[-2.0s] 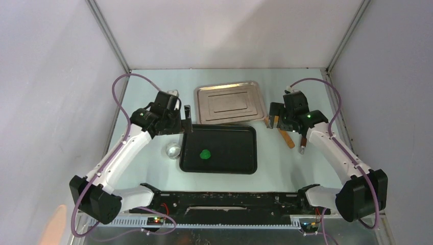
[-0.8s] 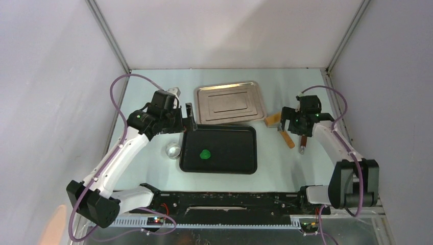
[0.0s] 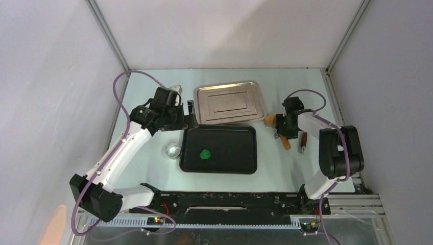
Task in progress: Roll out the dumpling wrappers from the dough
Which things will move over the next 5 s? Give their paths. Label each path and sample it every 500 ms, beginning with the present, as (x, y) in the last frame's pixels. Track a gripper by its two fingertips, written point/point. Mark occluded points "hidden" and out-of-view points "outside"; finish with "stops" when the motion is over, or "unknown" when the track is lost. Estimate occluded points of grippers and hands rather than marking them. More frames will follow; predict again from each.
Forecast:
wooden dough roller: (279, 129) (279, 131) (263, 132) (247, 132) (239, 132) (237, 132) (235, 133) (232, 137) (229, 140) stops
robot's left gripper: (178, 127)/(197, 125) (178, 128)/(198, 126) (196, 126)/(212, 122) (213, 126)/(228, 124) (223, 131)/(235, 128) (229, 138)/(237, 135) (228, 138)/(238, 134) (224, 137)/(234, 135) (227, 143)/(235, 141) (228, 144)/(233, 143) (231, 142)/(235, 140)
robot's right gripper: (276, 137)/(286, 138) (278, 140)/(281, 141) (265, 139)/(269, 139) (246, 145)/(250, 143) (242, 146)/(245, 143) (241, 145)/(244, 142) (241, 146)/(244, 143) (241, 149)/(244, 145) (238, 150)/(240, 146) (237, 149)/(239, 145) (238, 146)/(250, 129)

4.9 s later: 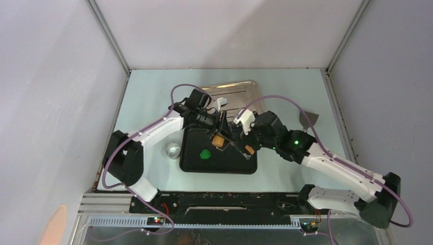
wooden dough roller: (229, 141) (225, 125) (221, 118) (220, 118) (220, 117) (219, 118) (218, 118) (217, 118) stops
robot's left gripper: (230, 143)/(235, 141) (227, 124)/(230, 122) (225, 120)/(227, 120) (225, 118)/(226, 119) (225, 119)/(225, 120) (223, 120)/(224, 121) (222, 120)/(224, 121) (221, 120)/(223, 121) (221, 120)/(223, 120) (220, 119)/(222, 119) (220, 116)/(222, 115)
robot's right gripper: (237, 147)/(249, 130) (259, 119)/(276, 116) (250, 119)/(254, 113) (241, 129)/(237, 123) (240, 125)/(234, 121) (238, 123)/(234, 122) (234, 119)/(232, 119) (233, 119)/(230, 119) stops

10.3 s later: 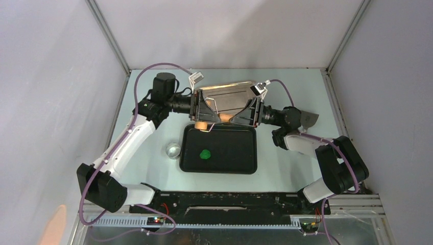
wooden dough roller: (216, 117) (223, 114) (242, 119) (253, 135) (251, 137) (249, 138) (245, 144) (241, 147) (237, 147) (232, 147) (221, 147)
black tray: (219, 149) (219, 149) (219, 149) (219, 149) (219, 149) (222, 148) (231, 146) (237, 144) stops
green dough: (205, 154) (205, 154) (205, 154) (205, 154) (205, 154) (208, 154) (218, 152) (223, 152) stops
robot's left gripper: (218, 120)/(221, 121) (214, 121)/(220, 121) (189, 119)/(204, 118) (170, 157)/(186, 152) (178, 160)/(187, 157) (183, 159)/(191, 156) (199, 153)/(210, 152) (186, 142)/(200, 139) (179, 142)/(193, 138) (179, 142)/(193, 138) (175, 142)/(188, 137)
robot's right gripper: (229, 119)/(227, 120) (234, 115)/(234, 116) (253, 119)/(256, 121) (260, 135)/(264, 137) (258, 134)/(261, 136) (258, 133)/(262, 135) (256, 138)/(259, 140) (235, 140)/(240, 142) (233, 142)/(238, 143) (240, 140)/(245, 140) (217, 141)/(222, 140)

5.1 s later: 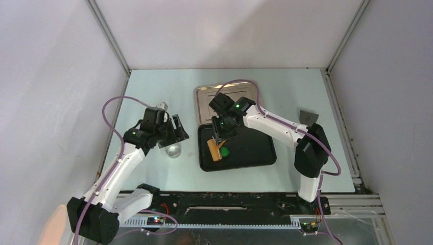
wooden dough roller: (218, 147) (224, 142) (229, 139) (237, 132) (245, 130) (250, 126) (249, 126) (250, 136) (248, 144) (246, 147) (246, 148)
black tray: (237, 144) (242, 142) (246, 140) (246, 140) (246, 140) (246, 140) (244, 146) (240, 153) stops
green dough: (224, 152) (230, 148) (235, 146) (238, 143) (240, 142) (243, 141) (245, 146) (241, 152) (238, 154) stops
robot's left gripper: (174, 141)/(187, 136) (174, 142)/(188, 137) (181, 143)/(194, 140) (198, 150)/(211, 148) (202, 153)/(214, 150) (206, 154)/(215, 153) (210, 152)/(210, 152) (202, 160)/(202, 160) (193, 161)/(206, 158) (189, 146)/(203, 143) (188, 145)/(201, 143)
robot's right gripper: (218, 144)/(223, 143) (224, 141)/(229, 140) (228, 136)/(234, 135) (235, 129)/(241, 128) (249, 128)/(255, 128) (251, 121)/(257, 121) (251, 124)/(256, 123) (252, 136)/(258, 136) (248, 141)/(254, 142) stops

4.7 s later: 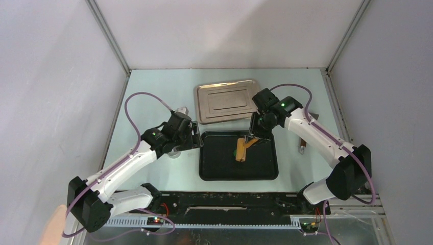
robot's right gripper: (247, 142)/(252, 143) (247, 144)/(252, 146) (249, 146)/(255, 147) (244, 139)/(250, 140) (243, 142)/(248, 142) (243, 143)/(248, 143) (237, 145)/(243, 144) (238, 144)/(243, 145) (241, 143)/(247, 144) stops

